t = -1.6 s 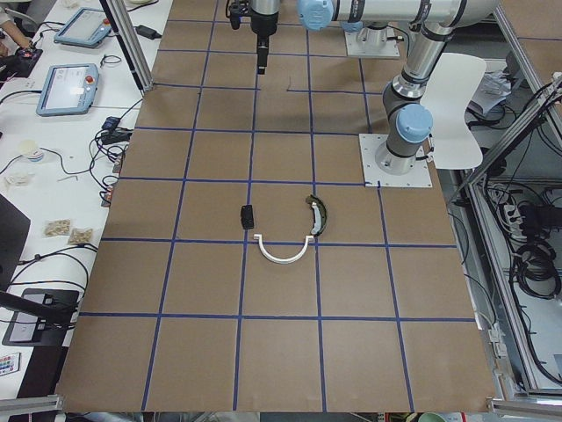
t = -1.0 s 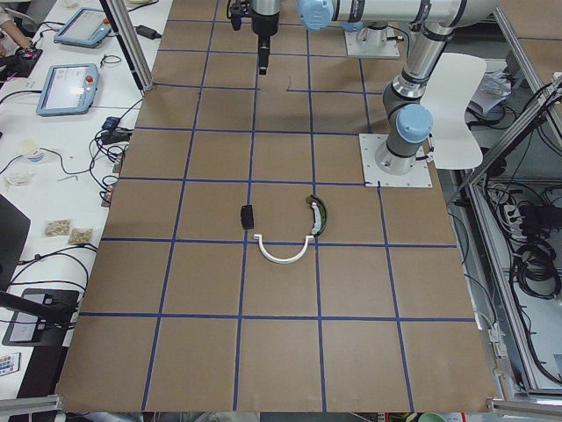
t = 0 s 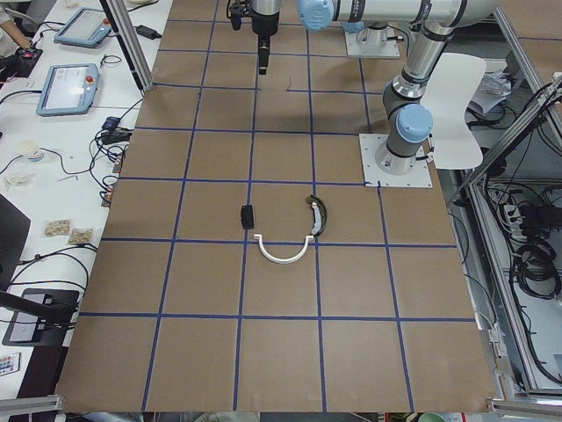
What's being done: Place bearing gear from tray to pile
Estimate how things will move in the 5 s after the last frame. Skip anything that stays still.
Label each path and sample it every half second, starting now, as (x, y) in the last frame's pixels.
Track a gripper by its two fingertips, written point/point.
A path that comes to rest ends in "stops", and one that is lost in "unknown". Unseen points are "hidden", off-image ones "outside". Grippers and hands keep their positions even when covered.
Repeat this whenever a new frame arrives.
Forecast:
small black bearing gear: hidden hidden (244, 46) (258, 77) (271, 94) stops
robot's left gripper: (262, 75)/(263, 57) (262, 75)/(262, 57) (262, 75)/(262, 57) (262, 75)/(263, 57) (263, 75)/(263, 58) (264, 76)/(264, 58) (269, 79)/(268, 63) (267, 89)/(266, 74) (271, 97)/(270, 83) (271, 101)/(270, 88) (274, 103)/(273, 92)
robot's right gripper: outside (254, 5)/(250, 4) (249, 47)/(244, 46) (264, 79)/(259, 78) (276, 92)/(271, 92) (280, 88)/(262, 85) (257, 45)/(248, 34) outside outside outside outside

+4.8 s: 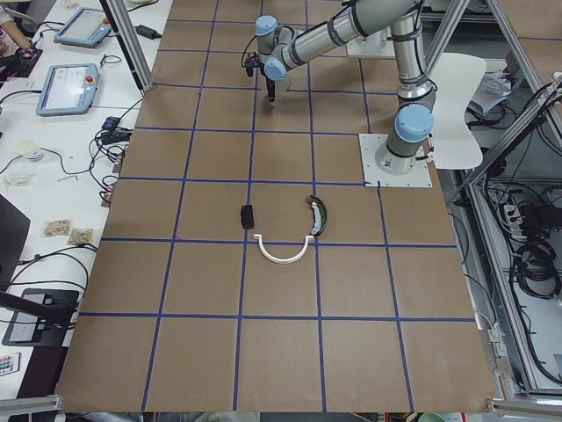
small black bearing gear: (272, 96) (269, 96) (266, 96) (264, 105) (262, 143) (260, 180) (259, 199) (260, 202) stops
robot's left gripper: (272, 103)/(271, 90) (274, 103)/(273, 92) (272, 99)/(272, 95) (263, 103)/(263, 99) (255, 149)/(256, 145) (260, 191)/(262, 185) (262, 203)/(263, 197) (260, 191)/(263, 173) (254, 145)/(255, 126) (251, 122)/(252, 105) (255, 114)/(255, 99)
robot's right gripper: outside outside outside outside outside outside outside outside (257, 32)/(259, 30) (269, 70)/(272, 68) (278, 92)/(281, 89)

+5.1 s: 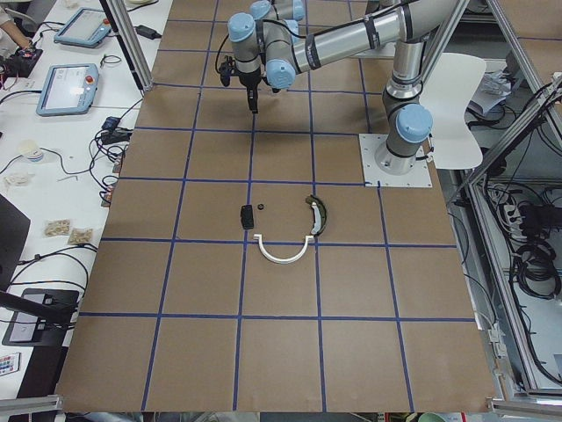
small black bearing gear: hidden hidden (276, 96) (276, 96) (276, 96) (274, 98) (268, 102) (262, 107) (253, 155) (252, 177) (252, 189)
robot's left gripper: (256, 114)/(256, 98) (259, 108)/(258, 93) (268, 94)/(267, 82) (274, 98)/(273, 86) (275, 101)/(274, 90) (276, 101)/(275, 92) (275, 99)/(275, 96) (264, 107)/(265, 103) (255, 160)/(256, 155) (250, 188)/(251, 183) (252, 201)/(253, 196)
robot's right gripper: (278, 94)/(281, 91) (268, 92)/(275, 85) (249, 58)/(260, 50) (250, 20)/(259, 11) outside outside outside outside stops

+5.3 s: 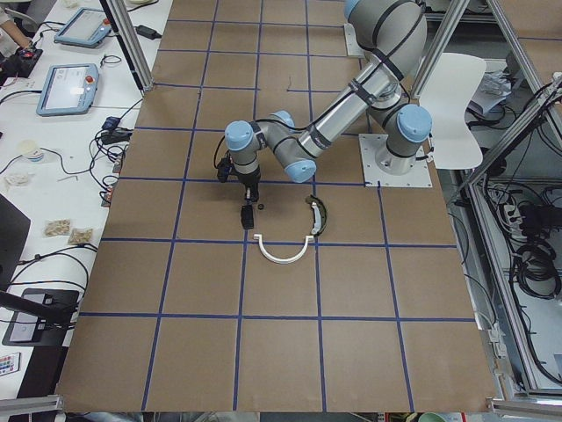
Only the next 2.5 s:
robot's left gripper: (255, 201)/(256, 196) (257, 202)/(258, 196) (255, 201)/(257, 190) (253, 160)/(255, 147) (252, 93)/(253, 78) (263, 66)/(265, 49)

